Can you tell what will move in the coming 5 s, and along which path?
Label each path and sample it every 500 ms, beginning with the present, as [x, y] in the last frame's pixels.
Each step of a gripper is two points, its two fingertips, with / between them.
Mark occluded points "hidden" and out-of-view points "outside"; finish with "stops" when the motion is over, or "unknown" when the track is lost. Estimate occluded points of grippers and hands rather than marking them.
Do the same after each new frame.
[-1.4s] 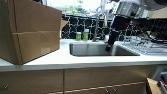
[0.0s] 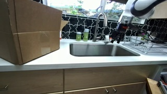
gripper: [118, 43]/[112, 43] [117, 43]/[112, 43] [118, 43]/[112, 43] [118, 46]/[112, 45] [118, 46]/[112, 45] [115, 50]/[110, 52] [111, 55]/[107, 57] [110, 58]/[106, 60] [107, 59]/[103, 61] [105, 60]/[102, 62] [104, 60]/[101, 62]

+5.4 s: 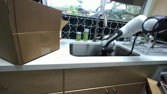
green sponge: hidden hidden hidden hidden hidden hidden [110, 55] [113, 52] [118, 47] [123, 39] [126, 32]
gripper: [104, 60]/[102, 62] [104, 60]/[102, 62] [104, 60]/[103, 61] [105, 60]/[103, 61] [105, 59]/[104, 60] [106, 55]/[105, 55] [109, 55]/[109, 55] [113, 51]/[113, 51] [118, 47]/[117, 47] [123, 38]/[123, 38] [126, 31]/[126, 30]

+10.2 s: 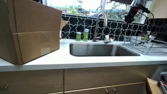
gripper: [126, 27]/[126, 27] [125, 30]/[122, 29] [117, 43]/[112, 43] [113, 49]/[108, 50] [113, 49]/[108, 49] [116, 54]/[111, 55] [118, 59]/[113, 61] [116, 61]/[111, 62] [115, 62]/[109, 63] stops

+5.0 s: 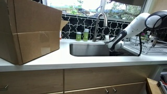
green sponge: hidden hidden hidden hidden hidden hidden hidden hidden [120, 48] [121, 44] [122, 49]
gripper: [115, 62]/[109, 63] [114, 63]/[110, 63] [114, 63]/[110, 63] [114, 63]/[110, 63] [114, 61]/[109, 62] [113, 62]/[111, 62] [113, 61]/[113, 61] [118, 55]/[117, 55] [119, 46]/[118, 46] [120, 43]/[120, 43] [123, 53]/[122, 53]

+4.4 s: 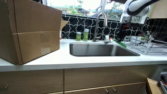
green sponge: [120, 43] [122, 48] [124, 53] [126, 58] [126, 58] [126, 58] [125, 58] [125, 58] [125, 57] [125, 56] [127, 52]
gripper: [119, 42]/[119, 42] [122, 51]/[122, 51] [124, 57]/[124, 57] [124, 56]/[121, 56] [128, 54]/[121, 56] [126, 56]/[120, 58] [126, 57]/[120, 58] [126, 58]/[122, 58] [126, 57]/[122, 58] [125, 56]/[122, 56] [127, 52]/[124, 52]

